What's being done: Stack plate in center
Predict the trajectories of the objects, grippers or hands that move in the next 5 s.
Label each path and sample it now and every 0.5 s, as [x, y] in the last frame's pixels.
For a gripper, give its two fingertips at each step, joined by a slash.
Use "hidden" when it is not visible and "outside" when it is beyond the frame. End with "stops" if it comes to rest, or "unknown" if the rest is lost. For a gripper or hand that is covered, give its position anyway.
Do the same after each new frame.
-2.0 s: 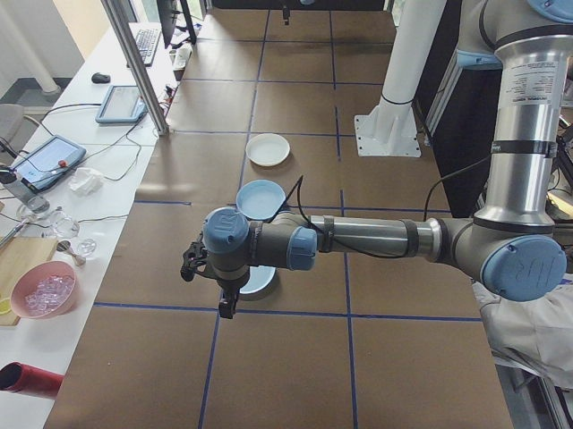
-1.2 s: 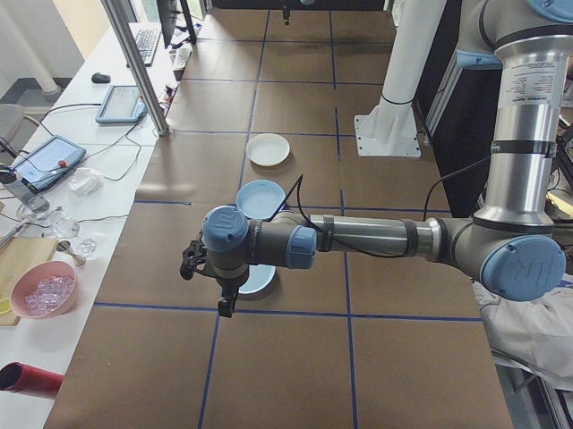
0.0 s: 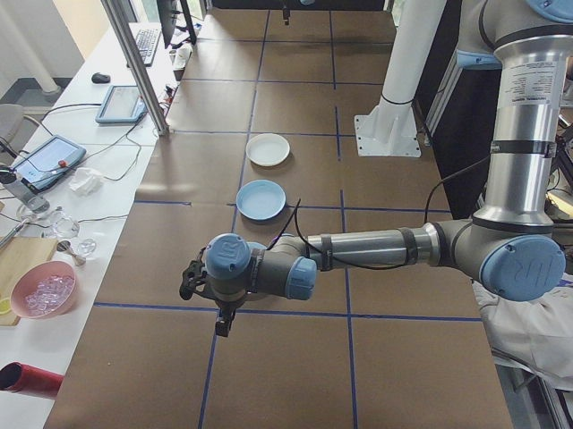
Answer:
light blue plate: [249, 268] [249, 268] [249, 268] [249, 268] [249, 268] [248, 260] [248, 250] [253, 220] [258, 200] [263, 196] [264, 195]
left gripper: [221, 336]/[224, 329] [218, 327]/[221, 320] [216, 319]/[220, 311] [222, 314]/[226, 307] [229, 310]/[231, 302] [230, 300]/[232, 294] [232, 290]/[233, 285] [240, 253]/[241, 247] [247, 227]/[248, 221] [252, 220]/[253, 215] [255, 218]/[256, 212]

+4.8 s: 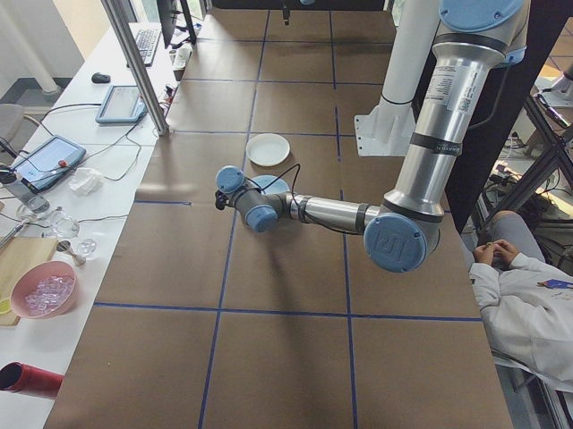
white plate: [268, 149] [268, 149] [268, 149] [268, 149] [268, 149] [268, 149] [268, 149] [268, 149] [265, 151] [256, 155] [251, 165]
left gripper: [255, 217]/[256, 212] [254, 220]/[255, 213] [254, 223]/[254, 214] [246, 224]/[248, 215] [246, 202]/[248, 194] [251, 184]/[253, 176] [257, 171]/[259, 164] [261, 167]/[262, 161] [259, 168]/[260, 163] [247, 174]/[248, 169] [239, 186]/[240, 181]

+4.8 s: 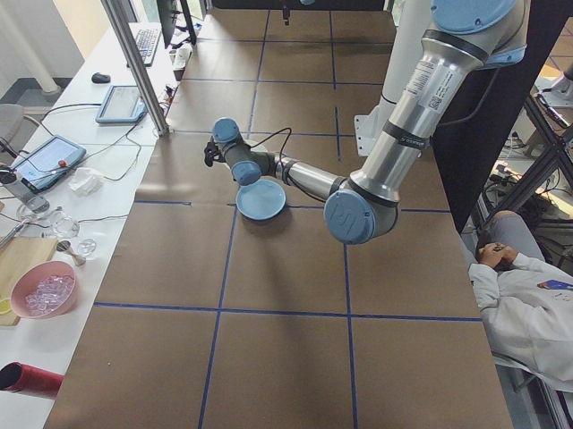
white plate: [252, 157] [251, 173] [251, 184] [252, 188] [256, 191] [258, 193] [259, 195] stops
left gripper: [241, 177]/[242, 173] [236, 197]/[237, 192] [233, 211]/[235, 206] [234, 215]/[236, 209] [240, 219]/[242, 212] [239, 230]/[242, 223] [234, 244]/[237, 237] [229, 258]/[232, 252] [223, 278]/[227, 272] [217, 300]/[222, 293] [212, 321]/[216, 314]

